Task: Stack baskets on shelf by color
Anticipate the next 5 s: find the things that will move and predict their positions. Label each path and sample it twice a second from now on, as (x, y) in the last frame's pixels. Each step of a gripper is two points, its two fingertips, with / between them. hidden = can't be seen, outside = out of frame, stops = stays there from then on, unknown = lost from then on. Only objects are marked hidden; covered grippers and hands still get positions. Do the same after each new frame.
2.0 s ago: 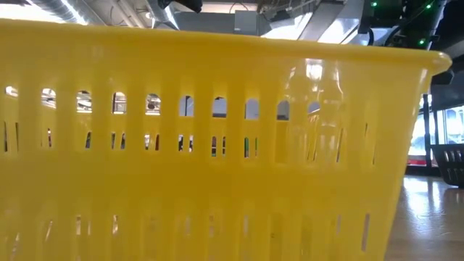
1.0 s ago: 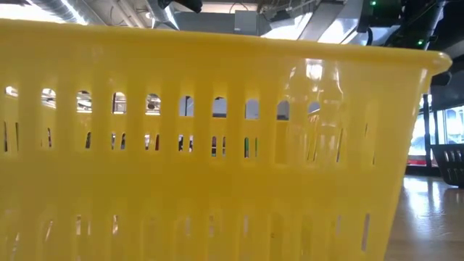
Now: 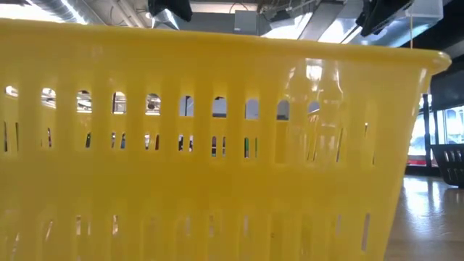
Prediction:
yellow plastic basket: (196, 156) (196, 156) (196, 156) (191, 150) (179, 135) (167, 120) (228, 128) (285, 113) (302, 81) (311, 89) (319, 96)
robot's left gripper: (192, 23)/(192, 20) (168, 16)/(166, 9) (138, 8)/(134, 1) (124, 3)/outside (123, 3)/outside (124, 5)/outside (127, 7)/(123, 0) (142, 10)/(139, 5) (170, 9)/(169, 5) (195, 32)/(195, 30) (199, 31)/(200, 30)
robot's right gripper: (367, 30)/(363, 35) (346, 6)/(340, 15) (330, 26)/(321, 37) (287, 72)/(278, 84) (270, 111)/(261, 121) (267, 145)/(259, 152) (279, 151)/(279, 152) (319, 100)/(319, 100) (346, 67)/(346, 67) (353, 67)/(353, 67) (345, 81)/(345, 81)

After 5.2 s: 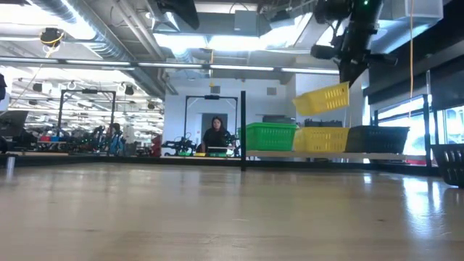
yellow plastic basket: (323, 99) (320, 117) (320, 126) (320, 126) (320, 126) (318, 132) (316, 136) stops
robot's left gripper: (199, 31)/(200, 29) (199, 31)/(200, 29) (199, 31)/(199, 30) (199, 32)/(199, 31) (199, 33)/(199, 31) (199, 33)/(199, 31) (197, 33)/(198, 31) (197, 26)/(197, 23) (197, 19)/(196, 15) stops
robot's right gripper: (342, 90)/(342, 90) (339, 107)/(339, 107) (330, 109)/(334, 110) (329, 98)/(334, 99) (324, 99)/(324, 99) (322, 115)/(323, 115) (318, 78)/(318, 78) (375, 42)/(375, 42) (446, 34)/(446, 34) outside outside

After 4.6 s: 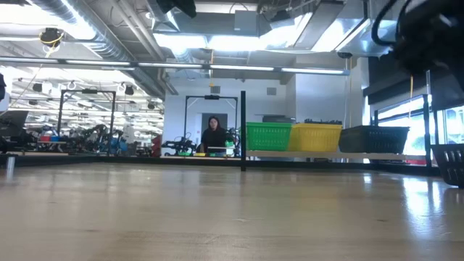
black plastic basket: (451, 165) (451, 165) (452, 165) (428, 137) (404, 109) (381, 82) (371, 104) (365, 118) (366, 123) (369, 129) (371, 134)
robot's left gripper: (197, 19)/(196, 15) (198, 18)/(198, 14) (198, 18)/(198, 14) (198, 18)/(198, 14) (198, 18)/(198, 14) (206, 11)/(205, 7) stops
robot's right gripper: outside outside outside outside (392, 78)/(392, 78) (350, 69)/(350, 69) (339, 93)/(339, 93) (335, 111)/(337, 110) (337, 102)/(342, 101) (328, 98)/(332, 97) (340, 105)/(340, 105)

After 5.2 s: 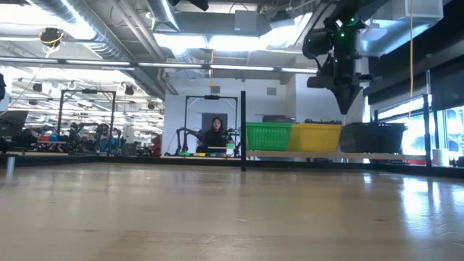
green plastic basket: hidden hidden hidden hidden hidden hidden hidden hidden (420, 75) (361, 70) (298, 82)
robot's left gripper: (208, 12)/(208, 8) (196, 23)/(195, 19) (102, 21)/(101, 14) (78, 0)/outside outside outside outside outside outside (108, 2)/outside (157, 0)/outside
robot's right gripper: (343, 113)/(343, 113) (323, 85)/(323, 85) (312, 37)/(312, 37) outside outside outside outside outside (429, 72)/(429, 73) (333, 54)/(333, 54) (296, 65)/(296, 65)

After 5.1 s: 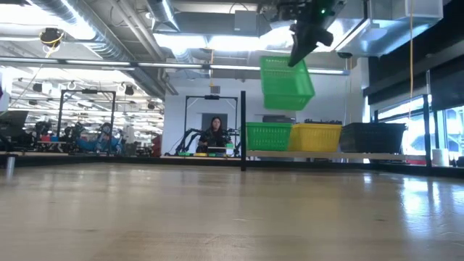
green plastic basket: (286, 84) (280, 96) (277, 103) (274, 116) (273, 129) (273, 133) stops
robot's left gripper: (164, 3)/outside (172, 14)/(174, 11) (172, 17)/(175, 14) (174, 16)/(176, 13) (174, 16)/(176, 12) (114, 24)/(115, 18) outside outside outside outside (67, 119)/(67, 119)
robot's right gripper: (291, 66)/(291, 66) (283, 75)/(283, 75) (274, 81)/(274, 81) (276, 92)/(275, 91) (280, 88)/(278, 86) (283, 52)/(280, 53) (302, 9)/(295, 15) (304, 0)/(297, 8) outside/(298, 7) (304, 2)/(297, 9) (290, 24)/(286, 28)

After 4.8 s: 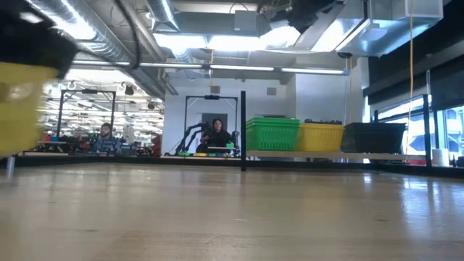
yellow plastic basket: (16, 107) (122, 52) (177, 25) (188, 24) (191, 28) (192, 31) (193, 32) (193, 33) (194, 35) (196, 38) (201, 46)
robot's left gripper: outside (133, 61)/(133, 61) (177, 9)/(177, 9) (184, 10)/(184, 10) (187, 15)/(187, 15) (190, 16)/(190, 16) (190, 19)/(190, 19) (190, 18)/(190, 18) (191, 19)/(191, 19) (193, 22)/(194, 22) (194, 20)/(199, 20)
robot's right gripper: (295, 16)/(290, 22) (276, 9)/(274, 14) outside outside outside (214, 1)/(217, 1) outside (220, 9)/(223, 8) (219, 19)/(220, 18) (221, 21)/(221, 21) (224, 28)/(224, 28)

